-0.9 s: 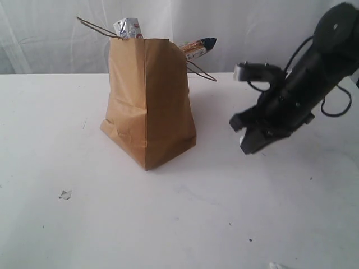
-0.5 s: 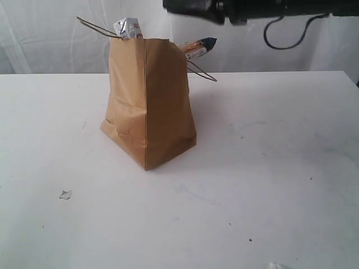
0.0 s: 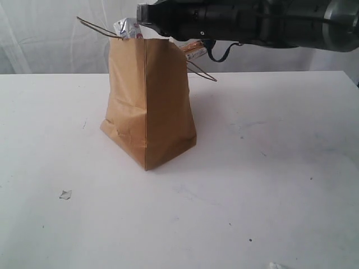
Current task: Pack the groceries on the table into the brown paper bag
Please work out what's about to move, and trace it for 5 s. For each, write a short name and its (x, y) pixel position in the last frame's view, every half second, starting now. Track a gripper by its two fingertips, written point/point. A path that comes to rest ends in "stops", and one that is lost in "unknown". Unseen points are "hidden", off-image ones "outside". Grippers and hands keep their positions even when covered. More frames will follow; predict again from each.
small white wrapped candy: hidden (146, 35) (154, 38) (154, 38) (154, 38) (154, 38) (154, 38) (154, 38) (154, 38) (154, 38) hidden
robot's right gripper: (140, 16)/(142, 17) (139, 20)/(150, 21) (140, 8)/(154, 9) (257, 91)/(257, 90) (284, 209)/(285, 208) outside/(302, 253) outside/(280, 252) outside/(279, 268) (249, 206)/(250, 204) outside (138, 8)/(140, 9)

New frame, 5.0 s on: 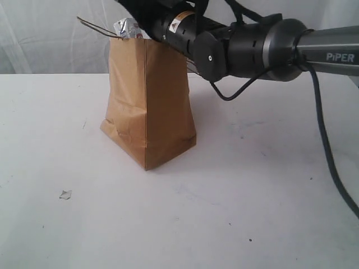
robot's right gripper: (138, 8)/(140, 9) (123, 20)/(135, 23) (153, 27)/(155, 26) (303, 23)/(304, 23) outside outside outside outside stops

